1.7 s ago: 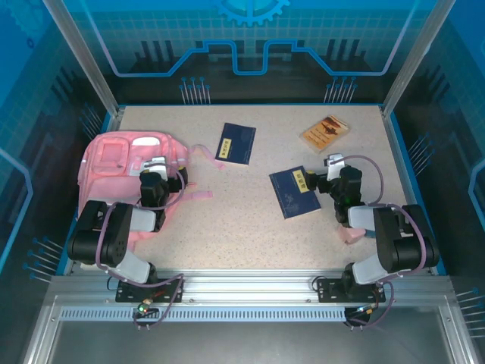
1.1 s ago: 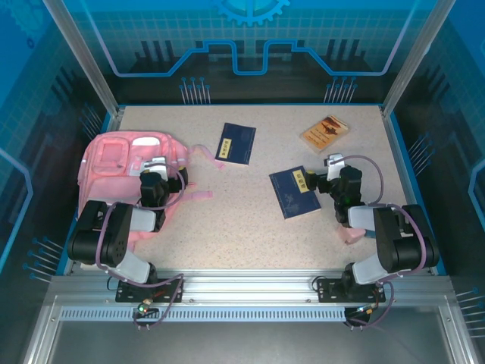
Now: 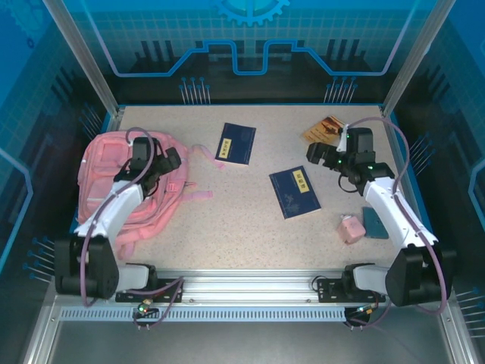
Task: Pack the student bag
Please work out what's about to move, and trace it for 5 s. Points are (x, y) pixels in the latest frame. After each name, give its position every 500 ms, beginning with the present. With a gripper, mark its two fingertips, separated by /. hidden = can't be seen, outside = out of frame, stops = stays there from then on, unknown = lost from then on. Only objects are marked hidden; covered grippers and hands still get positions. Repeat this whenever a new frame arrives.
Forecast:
pink backpack: (133, 189) (156, 188) (179, 188) (202, 186) (218, 180) (211, 183) (197, 189) (191, 193) (191, 193) (187, 189) (195, 192)
small navy book with yellow label: (236, 143) (242, 142) (248, 141) (255, 139) (264, 136) stops
robot's left gripper: (146, 167)/(171, 156) (152, 179)/(175, 168) (185, 185)/(209, 177) (239, 186)/(261, 179) (216, 176)/(236, 166) (192, 202)/(209, 195) (191, 216)/(210, 209) (206, 202)/(223, 206) (211, 203)/(226, 211) (213, 199)/(218, 202) (211, 190)/(213, 191)
robot's right gripper: (312, 151)/(337, 157) (276, 170)/(298, 173) (274, 172)/(297, 177) (283, 173)/(307, 177) (267, 184)/(286, 188) (249, 184)/(266, 190) (231, 165)/(247, 169) (258, 171)/(281, 175) (269, 182)/(293, 187) (269, 185)/(292, 189) (257, 174)/(271, 170)

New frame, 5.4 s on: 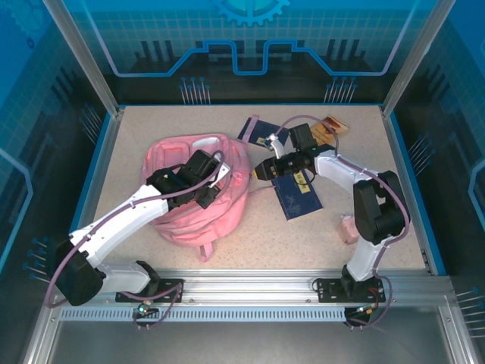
pink backpack: (196, 190) (197, 189) (197, 188) (197, 187) (202, 185) (211, 177) (214, 175) (214, 176) (214, 176) (211, 174) (211, 171)
robot's left gripper: (208, 187)/(210, 188) (208, 184)/(209, 185) (208, 184)/(209, 185) (206, 183)/(207, 184) (206, 181)/(207, 182) (213, 178)/(214, 178) (219, 174)/(220, 174) (218, 173)/(219, 173) (218, 173)/(219, 173) (220, 172)/(221, 173) (228, 168)/(229, 169)
robot's right gripper: (253, 174)/(261, 171) (254, 184)/(259, 181) (248, 183)/(252, 178) (247, 179)/(248, 178) (252, 182)/(252, 181) (250, 200)/(250, 200) (256, 193)/(263, 186) (258, 189)/(266, 183) (256, 197)/(261, 192) (264, 185)/(264, 185) (262, 196)/(263, 196)

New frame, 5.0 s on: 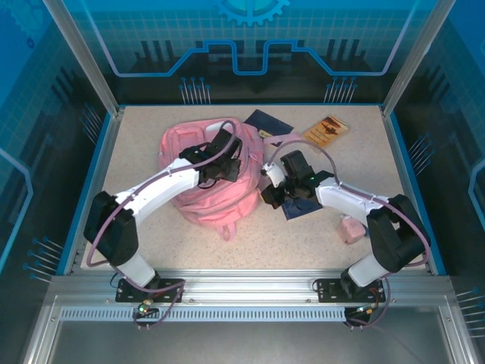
robot's left gripper: (228, 168)/(229, 168) (233, 168)/(237, 169) (224, 171)/(239, 176) (234, 185)/(243, 192) (241, 179)/(241, 180) (238, 174)/(239, 175) (237, 173)/(237, 174) (231, 173)/(236, 174) (215, 195)/(229, 195) (226, 212)/(236, 211) (229, 211)/(235, 210)
robot's right gripper: (262, 197)/(262, 196) (249, 215)/(250, 215) (266, 195)/(266, 195) (267, 194)/(267, 194) (253, 212)/(253, 212) (261, 196)/(273, 192) (258, 179)/(271, 186) (252, 181)/(256, 184) (245, 171)/(248, 174) (242, 173)/(245, 175) (242, 172)/(244, 174)

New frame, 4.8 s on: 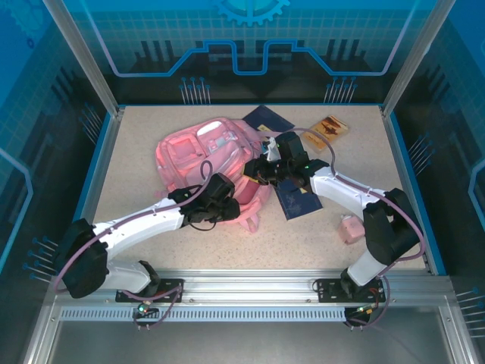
pink backpack: (214, 170) (215, 169) (216, 167) (219, 166) (226, 165) (225, 164) (222, 164) (220, 163) (217, 163) (216, 164) (205, 171)
robot's left gripper: (227, 212)/(236, 211) (231, 210)/(231, 210) (209, 213)/(209, 213) (220, 208)/(220, 208) (241, 208)/(241, 208) (233, 207)/(233, 207) (202, 203)/(202, 203) (180, 194)/(195, 191) (179, 184)/(200, 178) (224, 186)/(241, 183) (193, 197)/(209, 191)
robot's right gripper: (242, 173)/(244, 175) (242, 173)/(243, 174) (254, 172)/(254, 173) (249, 175)/(260, 185) (253, 184)/(263, 194) (258, 190)/(259, 191) (259, 189)/(260, 189) (243, 192)/(245, 193) (236, 183)/(253, 190) (288, 169)/(306, 178) (294, 184)/(313, 190)

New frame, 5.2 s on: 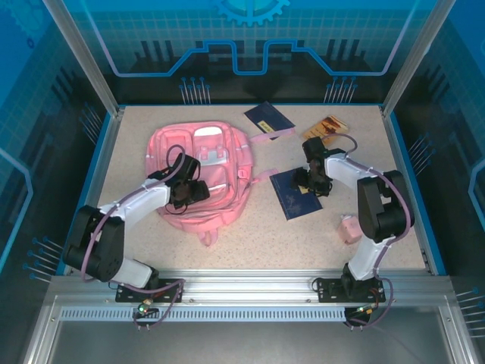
large navy book with yellow label: (296, 193) (289, 200) (285, 205) (284, 206) (283, 206) (282, 201) (275, 176) (264, 166) (258, 160) (252, 155) (246, 149)
robot's left gripper: (185, 201)/(203, 195) (217, 195)/(234, 191) (255, 206)/(270, 204) (261, 210)/(273, 209) (264, 211)/(273, 211) (262, 210)/(273, 210) (242, 177)/(260, 171) (248, 173)/(258, 164) (250, 160)/(251, 159) (241, 147)/(242, 146) (238, 147)/(239, 146)
robot's right gripper: (296, 188)/(316, 193) (295, 197)/(308, 200) (293, 210)/(306, 213) (294, 208)/(307, 211) (294, 206)/(302, 208) (298, 201)/(298, 201) (292, 176)/(292, 176) (281, 166)/(281, 166) (278, 160)/(283, 166) (264, 154)/(268, 166) (263, 155)/(264, 161)

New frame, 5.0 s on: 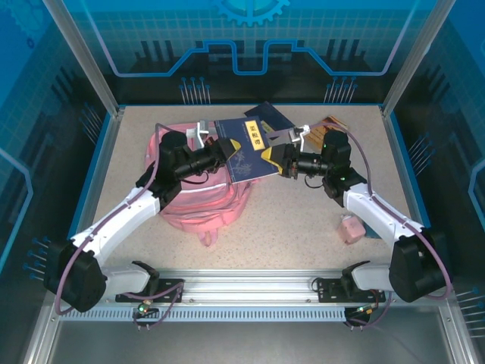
pink backpack: (199, 176) (199, 176) (199, 176) (199, 176) (199, 176) (194, 170) (194, 167) (197, 165) (200, 165) stops
large navy book with yellow label: (246, 149) (252, 152) (262, 158) (267, 164) (268, 165) (269, 167) (267, 178) (247, 187) (226, 182) (214, 171) hidden
robot's left gripper: (238, 147)/(239, 146) (211, 166)/(227, 157) (182, 190)/(206, 193) (196, 193)/(216, 201) (201, 192)/(218, 203) (207, 191)/(211, 193) (199, 160)/(199, 160) (207, 137)/(207, 137) (216, 136)/(217, 137) (219, 138)/(219, 138) (222, 141)/(222, 141)
robot's right gripper: (263, 155)/(264, 161) (270, 160)/(270, 161) (280, 166)/(281, 166) (283, 170)/(284, 170) (283, 171)/(284, 171) (283, 172)/(284, 172) (290, 181)/(292, 181) (261, 193)/(262, 193) (238, 186)/(239, 186) (224, 168)/(225, 168) (214, 158)/(219, 162)

